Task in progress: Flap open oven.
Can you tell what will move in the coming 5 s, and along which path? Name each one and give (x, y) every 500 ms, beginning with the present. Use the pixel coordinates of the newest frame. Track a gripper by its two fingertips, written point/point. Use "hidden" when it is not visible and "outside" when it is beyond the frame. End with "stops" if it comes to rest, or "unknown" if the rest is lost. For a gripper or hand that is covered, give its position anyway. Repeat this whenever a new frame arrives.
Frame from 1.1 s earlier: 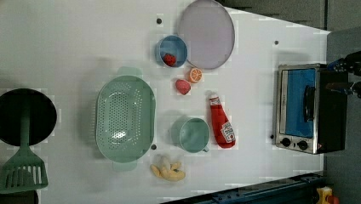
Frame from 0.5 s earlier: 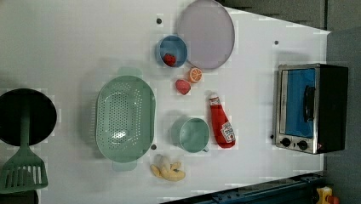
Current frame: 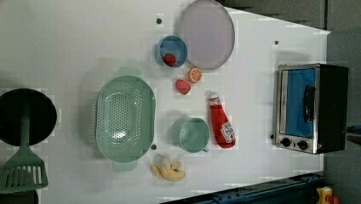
blue oven door with black handle: (300, 103) (300, 103) (300, 103) (300, 103) (300, 103) (300, 103) (300, 103) (299, 103) (296, 103) (282, 103) (270, 103)
robot gripper: (345, 137)/(343, 130) (339, 130)/(338, 125) (334, 122)/(334, 120) (333, 116)/(333, 113) (321, 108)/(321, 105) (314, 108)/(314, 105) (308, 108)/(308, 105) (305, 107)/(305, 105) (294, 106)/(294, 103) (266, 106)/(266, 103) (246, 109)/(246, 106)

